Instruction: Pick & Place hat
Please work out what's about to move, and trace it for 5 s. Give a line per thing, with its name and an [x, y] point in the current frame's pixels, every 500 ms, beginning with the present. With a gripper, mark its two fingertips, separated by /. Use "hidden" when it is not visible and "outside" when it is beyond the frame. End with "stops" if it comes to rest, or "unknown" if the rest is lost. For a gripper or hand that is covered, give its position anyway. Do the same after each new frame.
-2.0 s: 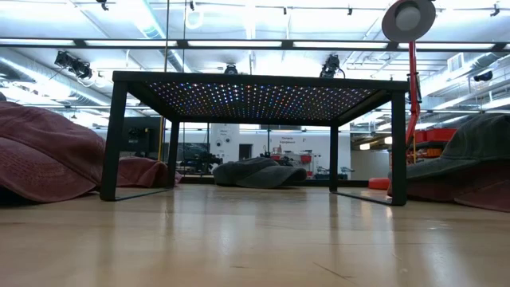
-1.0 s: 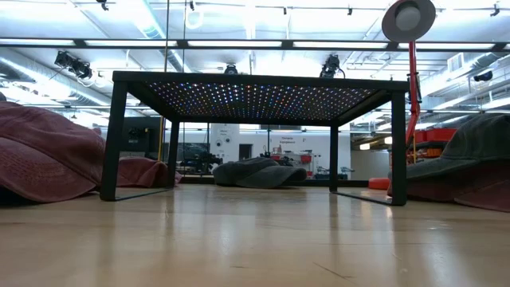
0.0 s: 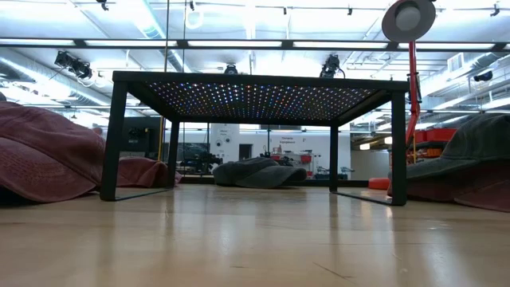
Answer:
robot's right gripper: outside outside outside outside outside outside outside outside outside [462, 1]/[456, 6] [464, 28]/[457, 31]

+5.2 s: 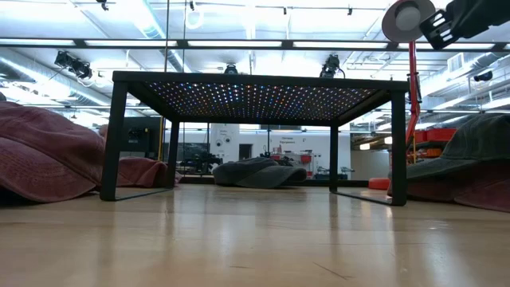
robot's right gripper: [462, 32]/[455, 35] [462, 46]/[456, 49] [474, 40]/[467, 43] outside/[500, 58] outside/[480, 70] outside outside outside outside outside outside

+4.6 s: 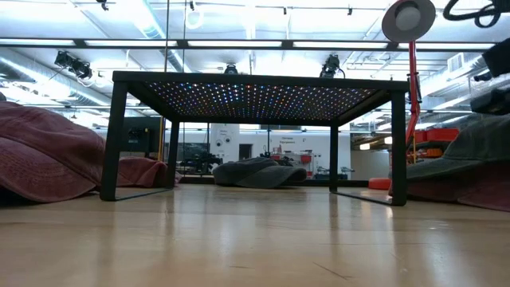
dark grey baseball cap: [474, 148] [474, 148] [474, 149] [474, 149] [472, 141] [464, 131] [453, 111] [437, 85] [402, 52] [370, 39] [326, 35]
robot's right gripper: outside outside outside outside outside [508, 93]/[508, 93] [462, 62]/[462, 62] [433, 26]/[433, 26] outside outside outside

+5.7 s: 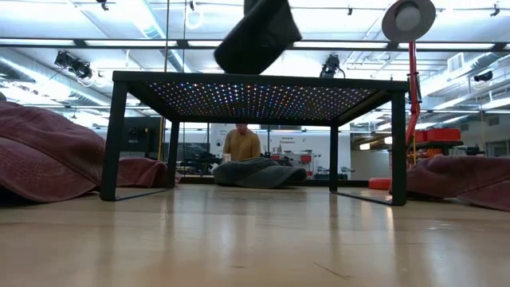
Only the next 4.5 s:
dark grey baseball cap: [259, 32] [228, 33] [199, 29] [198, 35] [204, 41] [220, 45] [217, 45] [221, 48] [225, 50] [229, 53]
robot's right gripper: outside outside outside outside [222, 4]/[222, 4] outside [247, 2]/[247, 2] [255, 13]/[255, 13] [259, 16]/[259, 16] [276, 26]/[267, 26]

